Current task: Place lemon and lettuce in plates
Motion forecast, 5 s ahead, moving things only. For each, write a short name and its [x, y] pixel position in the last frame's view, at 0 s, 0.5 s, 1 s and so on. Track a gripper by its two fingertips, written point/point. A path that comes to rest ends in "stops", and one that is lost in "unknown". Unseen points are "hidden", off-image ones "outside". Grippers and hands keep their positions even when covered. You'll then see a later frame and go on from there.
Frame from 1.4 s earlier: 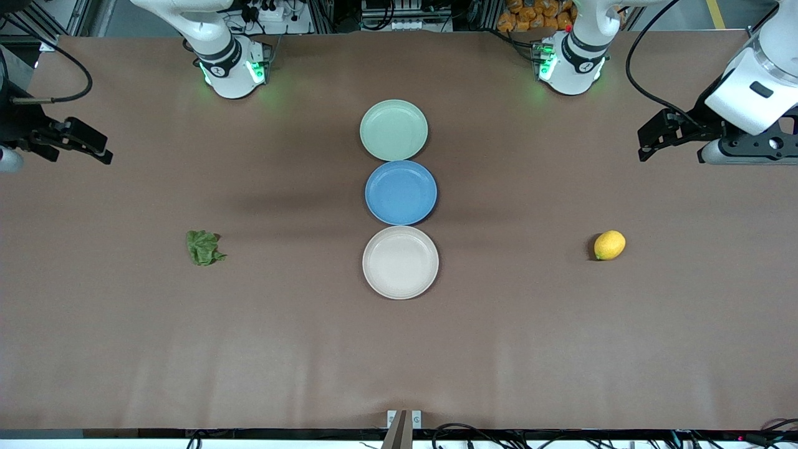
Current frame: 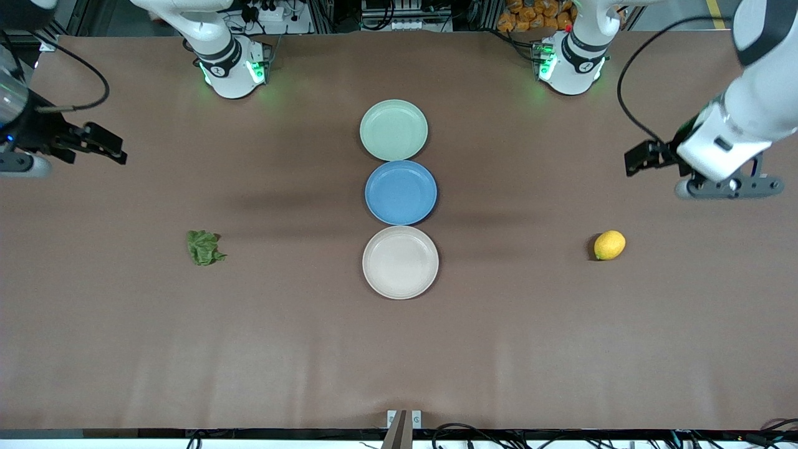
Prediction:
yellow lemon: [610, 244] [610, 244] [609, 245] [609, 245] [605, 248] [596, 251] [530, 256] [462, 251] [412, 248] [391, 252] [405, 247]
green lettuce leaf: [204, 247] [204, 247] [204, 247] [204, 248] [204, 248] [205, 250] [205, 250] [197, 247] [207, 228] [263, 198] [347, 151]
robot's left gripper: [630, 173]/[678, 172] [627, 214]/[667, 217] [619, 224]/[655, 236] [602, 228]/[635, 245] [597, 234]/[620, 246] [591, 240]/[614, 249] [523, 250]/[547, 250] [445, 246]/[467, 240] [406, 232]/[430, 225] [417, 245]/[448, 233] [485, 259]/[520, 247]
robot's right gripper: [78, 160]/[125, 161] [129, 197]/[168, 198] [148, 219]/[184, 220] [164, 239]/[197, 240] [175, 238]/[206, 239] [181, 241]/[209, 242] [191, 245]/[205, 246] [193, 244]/[195, 244] [183, 221]/[184, 221] [257, 195]/[259, 195] [346, 138]/[347, 138]

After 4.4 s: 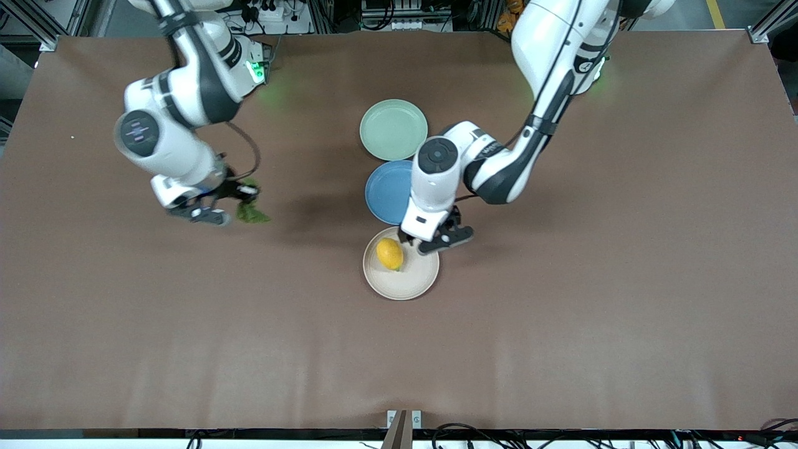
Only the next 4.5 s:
yellow lemon: [389, 253] [403, 248] [419, 243] stops
green lettuce leaf: [251, 205] [341, 157] [383, 119] [384, 128] [385, 136] stops
robot's left gripper: [411, 242]/[443, 231] [477, 258]/[511, 246] [534, 254]/[573, 247] [603, 230]/[645, 230] [651, 185]/[701, 185] [653, 169]/[704, 170] [656, 167]/[708, 168] stops
robot's right gripper: [247, 199]/[248, 200] [337, 146]/[338, 146] [381, 105]/[382, 105] [389, 117]/[390, 117] [381, 128]/[399, 132] [348, 120]/[383, 131] [263, 130]/[305, 140] [141, 178]/[186, 181] [91, 187]/[136, 187] [78, 191]/[125, 191]

